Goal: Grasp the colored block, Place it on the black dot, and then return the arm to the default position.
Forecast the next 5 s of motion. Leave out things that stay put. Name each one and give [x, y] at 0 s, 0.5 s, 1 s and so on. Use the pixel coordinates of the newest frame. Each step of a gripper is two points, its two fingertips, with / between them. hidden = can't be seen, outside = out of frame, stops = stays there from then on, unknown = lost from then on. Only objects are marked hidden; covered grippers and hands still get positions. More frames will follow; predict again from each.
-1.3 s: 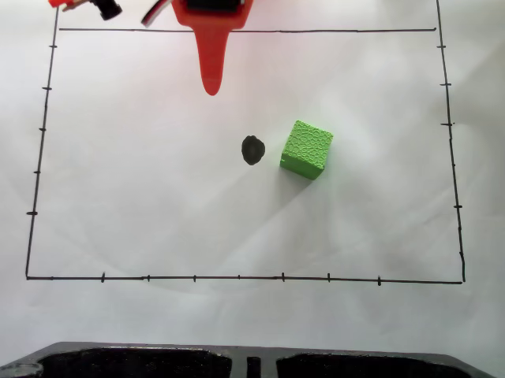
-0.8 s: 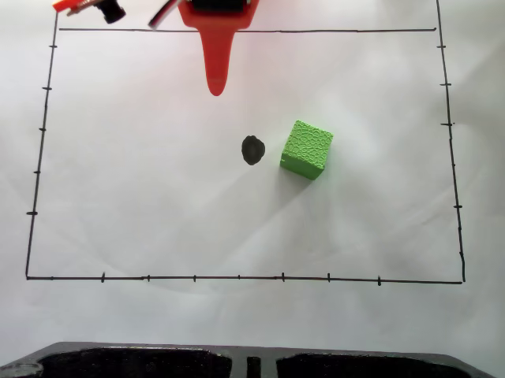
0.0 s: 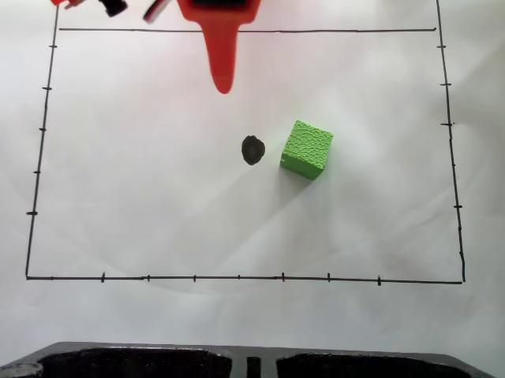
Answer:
green textured cube: [306, 150] [306, 150] [306, 150] [306, 150] [306, 150] [306, 150] [299, 143] [287, 131] [275, 120] [265, 126] [255, 137]
orange robot gripper: [224, 92]/[225, 88] [260, 105]/[261, 98] [268, 118]/[276, 97] [269, 155]/[294, 103] [277, 186]/[309, 118] [291, 192]/[316, 130] [292, 179]/[307, 127] [284, 161]/[292, 116] [275, 143]/[276, 105] [267, 149]/[264, 112] [258, 162]/[253, 123]

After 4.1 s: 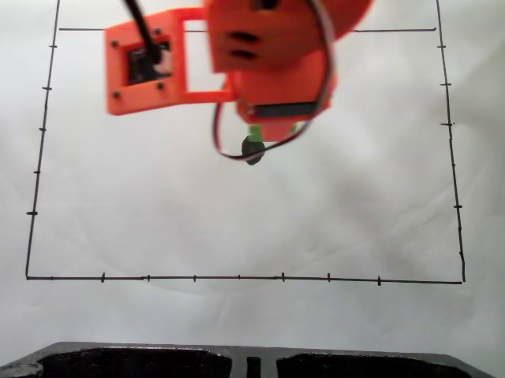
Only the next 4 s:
green textured cube: [272, 117] [263, 128] [253, 140] [250, 144] stops
orange robot gripper: [274, 139]/[273, 103] [265, 152]/[262, 114] [256, 164]/[251, 125] [257, 181]/[247, 129] [235, 168]/[220, 98] [204, 107]/[197, 61] [198, 53]/[198, 45] [205, 64]/[206, 60] [205, 80]/[206, 76]

